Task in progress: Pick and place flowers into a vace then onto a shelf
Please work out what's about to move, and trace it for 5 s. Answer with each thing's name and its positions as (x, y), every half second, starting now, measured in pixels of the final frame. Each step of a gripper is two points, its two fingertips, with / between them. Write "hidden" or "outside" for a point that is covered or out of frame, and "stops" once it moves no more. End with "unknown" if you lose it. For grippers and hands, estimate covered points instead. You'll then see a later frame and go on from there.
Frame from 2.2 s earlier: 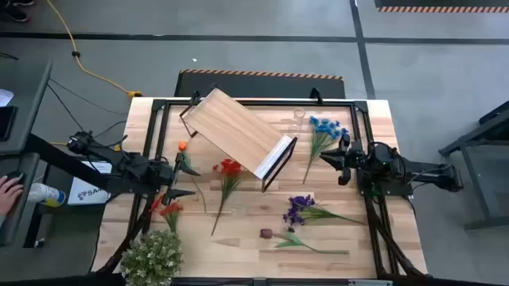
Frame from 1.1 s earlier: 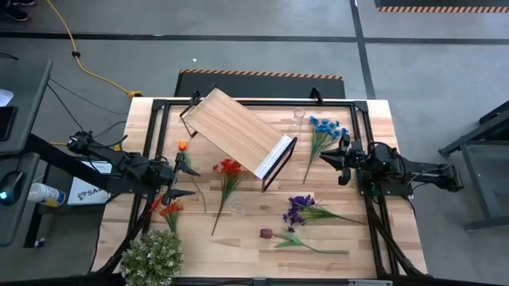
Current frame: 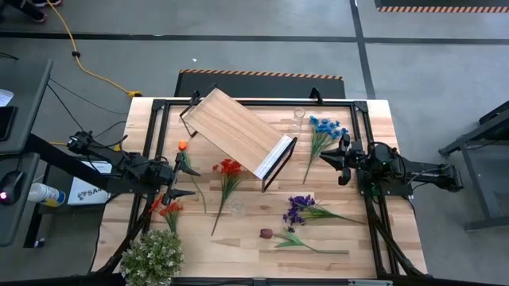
robot's left gripper: (200, 176)/(195, 194) (200, 177)/(194, 193) (188, 166)/(175, 180) (166, 156)/(147, 170) (163, 154)/(144, 169) (170, 156)/(153, 172) (177, 162)/(163, 177) (178, 164)/(165, 178) (180, 166)/(168, 180) stops
robot's right gripper: (320, 156)/(320, 153) (321, 154)/(321, 152) (346, 136)/(345, 134) (384, 132)/(382, 129) (391, 118)/(390, 117) (355, 131)/(355, 131) (338, 160)/(338, 160) (332, 154)/(333, 154) (327, 151)/(335, 152) (319, 150)/(328, 151) (317, 152)/(326, 153)

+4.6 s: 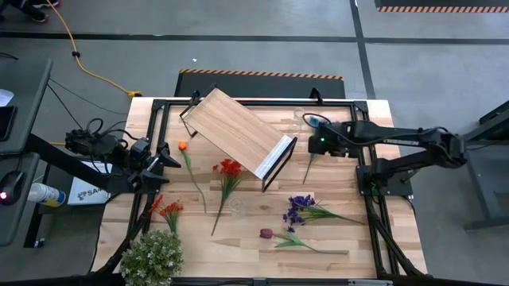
robot's right gripper: (319, 150)/(328, 152) (317, 151)/(326, 152) (311, 157)/(319, 160) (309, 151)/(317, 154) (308, 147)/(315, 150) (306, 149)/(313, 152) (307, 149)/(315, 151) (317, 144)/(326, 146) (312, 151)/(321, 153) (312, 148)/(321, 150) (316, 148)/(325, 150)

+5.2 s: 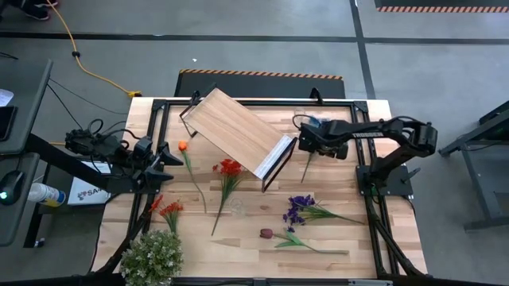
robot's right gripper: (314, 150)/(323, 152) (310, 146)/(318, 149) (307, 144)/(315, 147) (304, 145)/(312, 148) (319, 154)/(327, 156) (319, 156)/(328, 156) (319, 156)/(328, 156) (319, 156)/(327, 156) (318, 157)/(327, 157) (320, 156)/(325, 157) (324, 160)/(325, 160)

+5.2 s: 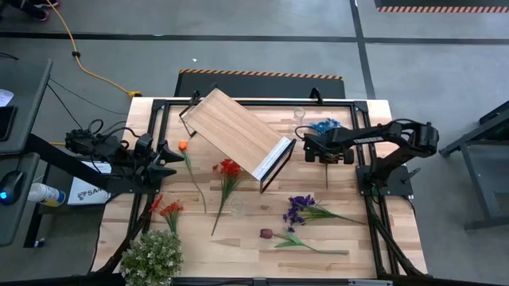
blue flower bunch: (325, 145) (328, 126) (330, 107) (334, 87) (338, 65) (326, 68) (314, 71) (305, 74) (307, 74) (306, 75) (305, 78)
robot's right gripper: (327, 162)/(328, 162) (334, 154)/(334, 154) (331, 139)/(331, 139) (323, 103)/(323, 103) (320, 86)/(321, 86) (309, 86)/(309, 86) (306, 88)/(306, 87) (301, 90)/(301, 89) (303, 88)/(303, 88) (301, 90)/(305, 89) (299, 93)/(302, 92)

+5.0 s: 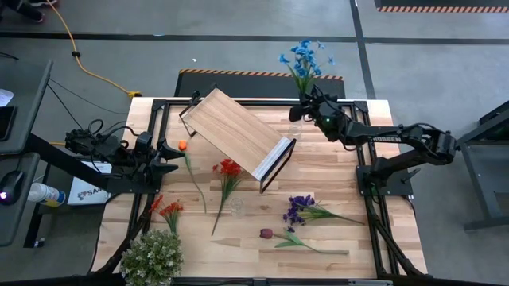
blue flower bunch: (305, 78) (305, 83) (298, 91) stops
robot's right gripper: (299, 93)/(302, 92) (298, 98)/(301, 97) (293, 101)/(301, 98) (292, 106)/(300, 102) (301, 109)/(309, 104) (306, 136)/(310, 130) (316, 161)/(317, 156) (330, 175)/(330, 171) (338, 179)/(337, 175) (337, 195)/(338, 188) (342, 211)/(344, 203)

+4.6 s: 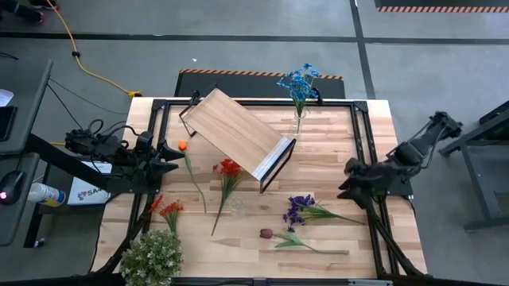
purple flower bunch: (315, 213) (315, 213) (315, 213) (315, 213) (315, 213) (315, 213) (316, 212) (317, 211) (319, 209) (320, 192) (322, 176)
robot's right gripper: (337, 198)/(338, 190) (342, 212)/(344, 204) (340, 215)/(342, 206) (339, 221)/(342, 211) (338, 223)/(341, 213) (336, 224)/(338, 215) (329, 218)/(332, 209) (327, 216)/(329, 210) (333, 216)/(333, 216) (330, 216)/(330, 216) (326, 206)/(326, 206)

